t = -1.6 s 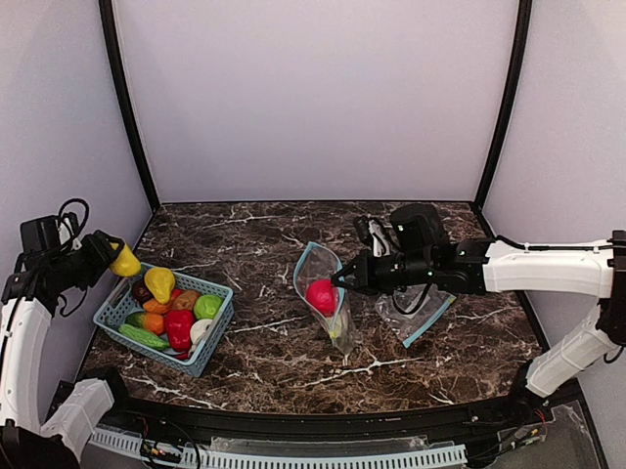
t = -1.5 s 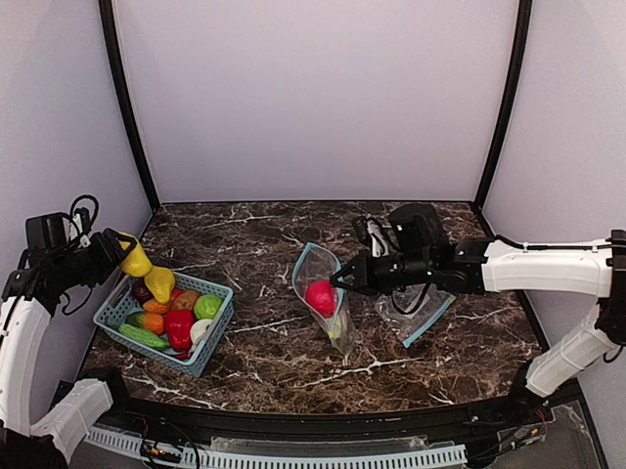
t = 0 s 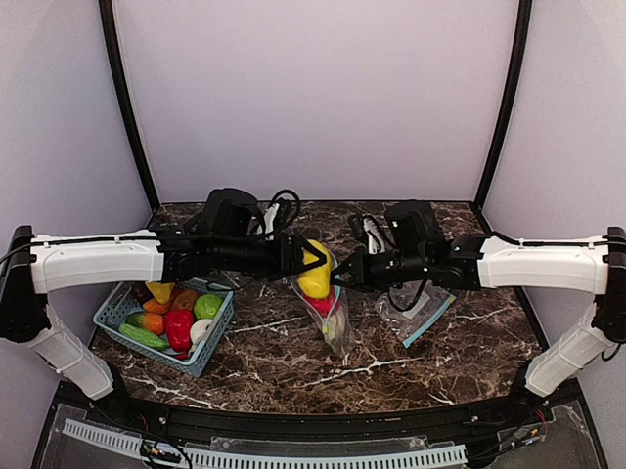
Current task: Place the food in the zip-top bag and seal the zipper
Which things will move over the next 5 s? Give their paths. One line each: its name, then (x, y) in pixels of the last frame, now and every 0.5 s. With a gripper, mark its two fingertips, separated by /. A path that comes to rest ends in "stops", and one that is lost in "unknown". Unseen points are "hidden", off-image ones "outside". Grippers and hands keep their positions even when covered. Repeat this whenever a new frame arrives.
yellow lemon-like fruit: (314, 270) (314, 285) (313, 288) (307, 276) (302, 260) (306, 269) (306, 289) stops
clear zip-top bag with blue zipper: (325, 298) (337, 304) (334, 304) (319, 295) (309, 278) (311, 284) (314, 298) (313, 300) (312, 301) (312, 302) (311, 296)
red apple: (319, 297) (334, 302) (330, 303) (316, 298) (305, 287) (309, 302) (314, 325) (314, 327) (313, 329) (313, 329) (309, 325)
white radish with green leaves: (336, 325) (353, 322) (350, 320) (329, 317) (310, 303) (315, 310) (323, 323) (325, 324) (326, 324) (327, 324) (320, 323)
robot's left gripper: (306, 266)/(325, 260) (305, 285)/(326, 279) (311, 288)/(332, 283) (293, 269)/(313, 265) (289, 249)/(310, 250) (298, 268)/(318, 266) (298, 280)/(317, 275) (291, 277)/(318, 273) (279, 270)/(303, 266) (261, 289)/(282, 283) (284, 288)/(287, 287)
robot's right gripper: (329, 278)/(329, 278) (328, 277)/(328, 277) (326, 278)/(326, 278) (327, 277)/(327, 278) (323, 276)/(323, 276) (324, 282)/(324, 282) (322, 285)/(322, 285) stops

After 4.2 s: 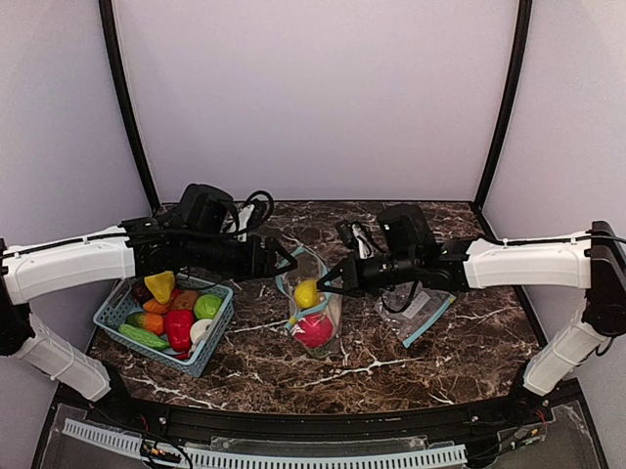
yellow lemon-like fruit: (308, 295) (308, 295) (309, 288) (315, 283) (316, 287) (317, 292) (317, 295) stops
clear zip-top bag with blue zipper: (312, 302) (312, 302) (310, 292) (315, 287) (318, 291) (320, 296) stops
robot's left gripper: (271, 269)/(295, 264) (269, 289)/(285, 284) (291, 276)/(292, 276) (298, 269)/(298, 269) (266, 278)/(285, 274) (206, 270)/(235, 263) (163, 280)/(192, 268) (154, 308)/(177, 295) (180, 322)/(199, 315) (187, 333)/(201, 327) (193, 332)/(204, 328)
robot's right gripper: (318, 286)/(319, 286) (318, 286)/(319, 286) (322, 284)/(322, 284) (332, 275)/(333, 275) (334, 277)/(334, 277) (332, 279)/(333, 280) (331, 280)/(332, 280) stops

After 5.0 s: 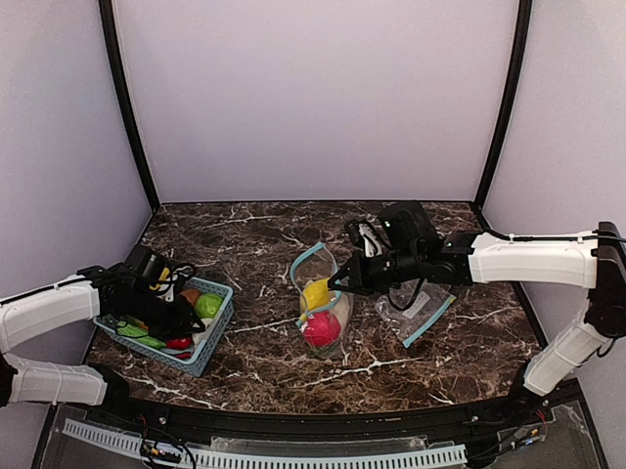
yellow lemon-like fruit: (317, 297) (316, 297) (315, 298) (317, 298) (320, 299) (325, 296) (332, 298) (336, 303) (339, 301) stops
white garlic-like toy food: (201, 331) (200, 318) (234, 273) (266, 269) (298, 278) (316, 275) (324, 282) (326, 294) (327, 291) stops
clear zip-top bag with blue zipper: (322, 300) (321, 300) (320, 301) (323, 302) (326, 304) (329, 302) (334, 307) (336, 311) (337, 307) stops
red apple: (321, 328) (320, 329) (320, 329) (324, 329) (329, 328) (330, 324) (331, 326) (335, 330) (337, 327) stops
white radish with green leaves: (335, 321) (334, 321) (334, 321) (339, 320) (347, 319) (351, 315) (357, 320) stops
robot's left gripper: (193, 331)/(204, 328) (185, 316)/(189, 315) (214, 262)/(217, 261) (291, 261)/(294, 261) (300, 275)/(303, 274) (315, 269)/(318, 268) (322, 278)/(325, 277) (318, 282)/(334, 280) (279, 281)/(305, 281) (293, 311)/(308, 310) (306, 312)/(311, 311)
robot's right gripper: (330, 284)/(330, 284) (329, 284)/(329, 284) (329, 284)/(329, 284) (327, 282)/(328, 282) (327, 283)/(327, 283) (324, 281)/(324, 281) (325, 280)/(325, 280) (333, 280)/(333, 281) (340, 277)/(340, 277) stops

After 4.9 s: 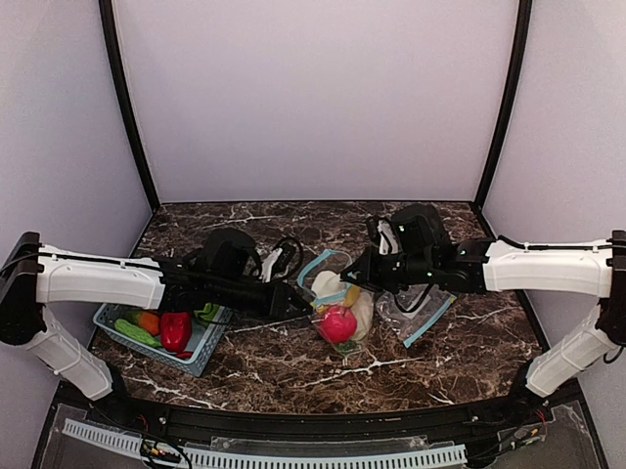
yellow lemon-like fruit: (339, 299) (342, 300) (341, 303) (339, 306) (339, 308) (340, 311) (340, 312) (340, 313) (337, 303) stops
white garlic-like toy food: (329, 286) (332, 288) (336, 289) (336, 290) (335, 291) (336, 292) (336, 293) (336, 294) (350, 293) (360, 300) (362, 315)
clear zip-top bag with blue zipper: (338, 304) (341, 305) (342, 310) (341, 313) (342, 315) (342, 317) (342, 317) (342, 317) (337, 307) (338, 305) (341, 312)
red apple: (337, 323) (340, 326) (339, 331) (336, 334) (337, 335) (338, 337) (337, 337) (337, 337) (322, 321) (317, 315) (318, 322)
white radish with green leaves: (359, 320) (363, 323) (360, 331) (358, 334) (359, 335) (362, 337) (362, 338) (362, 338) (341, 332) (334, 332) (336, 339)
robot's left gripper: (305, 311)/(311, 311) (311, 312)/(311, 312) (308, 315)/(308, 315) (306, 321)/(306, 321) (306, 320)/(307, 320) (307, 317)/(307, 318) (306, 317)/(307, 317) (305, 317)/(305, 317) (290, 303)/(290, 304) (301, 287)/(302, 288) (306, 297)/(306, 298)
robot's right gripper: (343, 275)/(343, 275) (342, 272)/(358, 278) (342, 251)/(373, 247) (335, 255)/(355, 248) (328, 254)/(345, 248) (330, 261)/(339, 258) (326, 264)/(339, 260) (334, 267)/(338, 266) (359, 255)/(360, 255) (384, 263)/(395, 263) (356, 254)/(364, 242)

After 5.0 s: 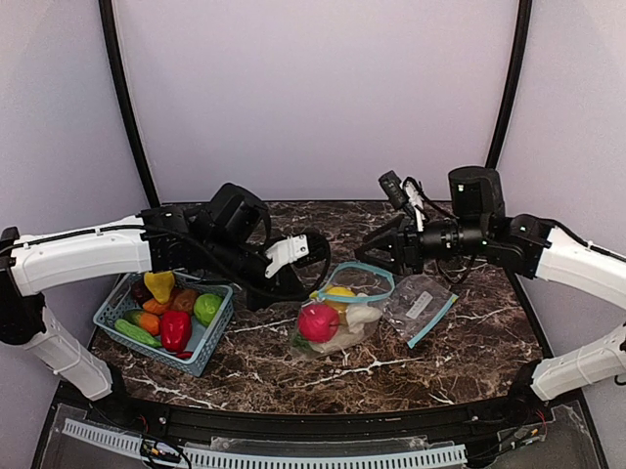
yellow lemon-like fruit: (338, 301) (337, 314) (334, 320) (332, 322) (332, 324) (335, 325) (338, 322) (339, 320) (337, 316) (335, 313) (332, 311)
white garlic-like toy food: (362, 316) (360, 327) (359, 332) (358, 331) (358, 331) (359, 334) (357, 336) (355, 335) (352, 333) (350, 332) (345, 329)
clear zip-top bag with blue zipper: (341, 312) (339, 324) (337, 331) (335, 335) (335, 337) (337, 335) (337, 331) (336, 328) (335, 326) (334, 321) (332, 318)
red apple: (318, 322) (315, 332) (314, 339) (314, 342) (314, 342) (313, 339) (312, 334) (309, 329) (307, 323) (305, 318) (301, 313)
white radish with green leaves: (335, 339) (332, 351) (331, 357) (331, 359) (330, 360) (329, 358) (326, 355) (323, 352) (321, 348) (320, 344) (319, 339)
robot's left gripper: (306, 297)/(306, 297) (304, 306)/(304, 307) (303, 310)/(303, 311) (301, 310)/(301, 311) (299, 310)/(299, 311) (299, 306)/(299, 306) (299, 298)/(299, 298) (296, 293)/(296, 294) (292, 287)/(292, 287) (287, 282)/(287, 282) (283, 277)/(283, 278)
robot's right gripper: (356, 254)/(364, 242) (326, 290)/(324, 277) (313, 312)/(309, 298) (309, 312)/(307, 302) (308, 311)/(307, 308) (309, 307)/(309, 305) (314, 300)/(314, 298) (317, 297)/(317, 295) (321, 293)/(322, 292) (327, 293)/(327, 292) (330, 291)/(331, 290)

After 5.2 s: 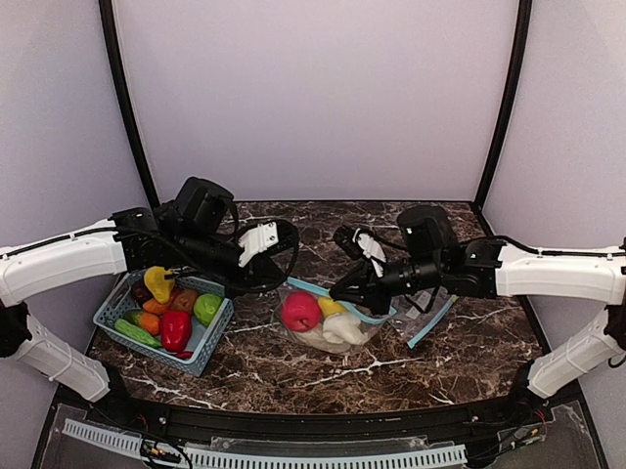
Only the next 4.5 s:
yellow lemon-like fruit: (332, 310) (334, 309) (335, 307) (334, 305) (330, 302) (326, 300) (324, 298) (323, 293) (322, 286) (322, 285)
white garlic-like toy food: (343, 328) (344, 327) (342, 325) (339, 322) (334, 318) (329, 315) (327, 313) (325, 299) (322, 280) (324, 275)
clear zip-top bag with blue zipper: (332, 317) (330, 316) (329, 314) (327, 312) (322, 309) (317, 306) (315, 304) (313, 294) (311, 281) (313, 278)
red apple: (300, 312) (302, 310) (301, 307) (298, 305) (294, 302) (289, 299) (288, 297) (287, 288) (287, 276) (291, 270)
white radish with green leaves: (319, 338) (320, 337) (320, 336) (320, 334) (317, 332) (315, 331) (314, 330) (309, 320) (302, 307) (299, 298)
robot's left gripper: (282, 276)/(282, 277) (279, 275)/(279, 275) (276, 272)/(276, 272) (273, 268)/(273, 268) (267, 263)/(268, 263) (263, 259)/(263, 259) (260, 257)/(260, 257) (257, 255)/(257, 256) (262, 234)/(267, 238) (248, 211)/(271, 221)
robot's right gripper: (333, 293)/(334, 291) (342, 296)/(343, 294) (349, 296)/(350, 295) (354, 299)/(355, 297) (360, 299)/(361, 298) (365, 299)/(366, 298) (368, 298)/(369, 297) (357, 297)/(359, 296) (353, 261)/(355, 260) (351, 237)/(383, 233)

